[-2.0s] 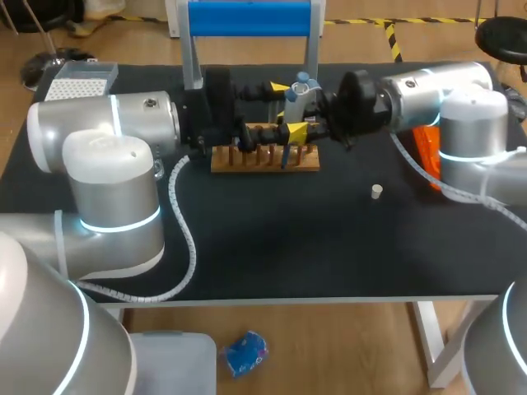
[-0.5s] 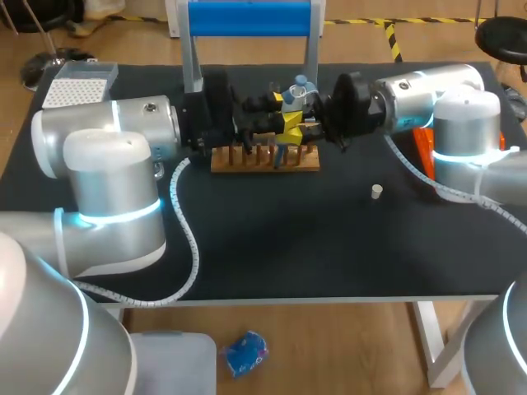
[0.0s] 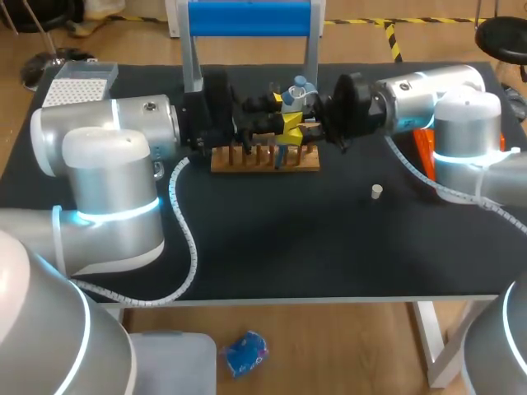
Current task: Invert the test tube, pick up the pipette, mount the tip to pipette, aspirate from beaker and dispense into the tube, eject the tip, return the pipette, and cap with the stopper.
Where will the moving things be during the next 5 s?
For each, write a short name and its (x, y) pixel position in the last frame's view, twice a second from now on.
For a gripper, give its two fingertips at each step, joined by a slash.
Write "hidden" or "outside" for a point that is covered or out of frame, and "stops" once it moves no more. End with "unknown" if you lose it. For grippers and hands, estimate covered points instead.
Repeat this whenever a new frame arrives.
white and blue pipette: (289, 120) (282, 113) (266, 92) (249, 72) (240, 67) (230, 56) (218, 46) (212, 40) (207, 38) (207, 35) hidden
robot's left gripper: (297, 104)/(301, 114) (288, 94)/(293, 104) (255, 66)/(262, 74) (252, 51)/(261, 57) (239, 47)/(248, 51) (227, 35)/(238, 37) (214, 27)/(226, 28) (207, 22)/(218, 23) (202, 19)/(212, 19) (201, 17)/(213, 18) (202, 14)/(213, 15)
robot's right gripper: (275, 136)/(270, 125) (284, 142)/(271, 113) (312, 134)/(301, 100) (330, 125)/(323, 90) (331, 114)/(329, 82) (325, 97)/(335, 72) (308, 77)/(323, 55) (285, 57)/(300, 38) (267, 48)/(284, 32) (262, 47)/(280, 30) (262, 47)/(280, 30)

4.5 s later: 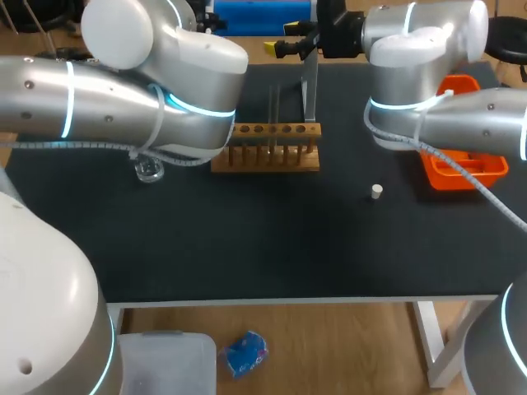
robot's left gripper: (201, 17)/(213, 18) (202, 14)/(213, 15) (201, 11)/(212, 12) (202, 13)/(213, 14) (203, 18)/(214, 19) (205, 22)/(215, 23) (203, 24)/(218, 25) (204, 26)/(219, 27) (211, 35)/(229, 37) (223, 46)/(243, 50) (225, 50)/(254, 65)
robot's right gripper: (262, 47)/(280, 30) (262, 47)/(280, 30) (262, 47)/(280, 30) (262, 47)/(280, 30) (262, 47)/(280, 30) (262, 47)/(280, 30) (262, 47)/(280, 30) (262, 47)/(280, 30) (262, 47)/(280, 30) (268, 46)/(280, 26) (293, 57)/(295, 33)

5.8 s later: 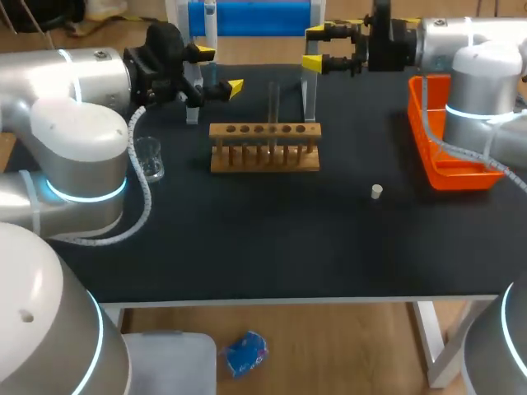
robot's left gripper: (216, 54)/(241, 81) (219, 56)/(233, 85) (234, 60)/(243, 87) (232, 60)/(242, 87) (248, 66)/(258, 92) (255, 73)/(264, 98) (260, 75)/(268, 100) stops
robot's right gripper: (299, 60)/(302, 36) (331, 88)/(337, 64) (358, 123)/(365, 98) (358, 125)/(366, 99) (372, 155)/(386, 129) (388, 178)/(406, 152) (393, 191)/(415, 167) (395, 200)/(418, 178) (390, 202)/(413, 180) (381, 201)/(404, 181) (373, 198)/(392, 182)

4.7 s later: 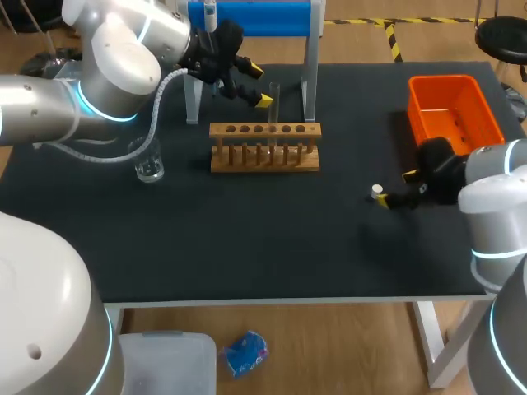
small white stopper: (376, 192) (376, 192) hidden hidden hidden hidden hidden (366, 174) (353, 137) (341, 100) (334, 84)
robot's right gripper: (378, 199)/(400, 180) (370, 196)/(387, 183) (367, 192)/(378, 183) (364, 191)/(375, 182) (366, 191)/(376, 183) (367, 190)/(374, 185) (368, 189)/(373, 186) (358, 172)/(361, 167) (345, 135)/(347, 129) (330, 87)/(331, 82) (327, 86)/(327, 81)

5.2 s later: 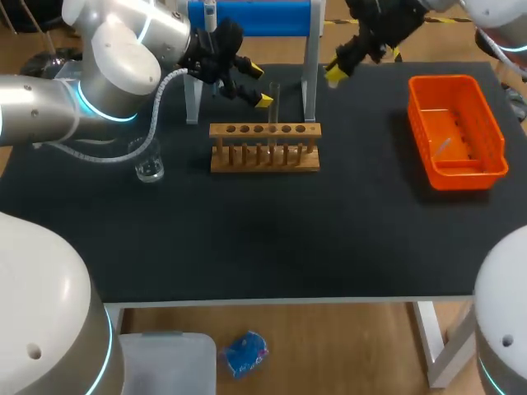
small white stopper: (333, 81) (304, 79) (280, 78) (278, 79) (276, 81) (275, 81) (274, 80) (273, 80) (273, 81) stops
robot's right gripper: (324, 79)/(324, 74) (286, 74)/(285, 68) (273, 77)/(273, 72) (273, 79)/(273, 73) (269, 81)/(269, 75) (267, 83)/(267, 77) (267, 80)/(266, 74) (265, 80)/(265, 74) (265, 83)/(265, 77) (265, 81)/(264, 76) (266, 86)/(265, 80)

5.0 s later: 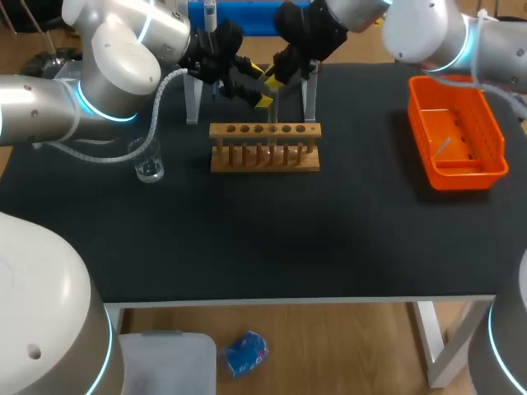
robot's right gripper: (266, 86)/(265, 80) (266, 87)/(266, 82) (266, 90)/(266, 84) (265, 93)/(266, 71) (267, 84)/(267, 72) (269, 79)/(269, 79) (267, 78)/(267, 78) (264, 79)/(264, 79) (262, 80)/(262, 80) (262, 79)/(262, 79) (266, 72)/(266, 72)

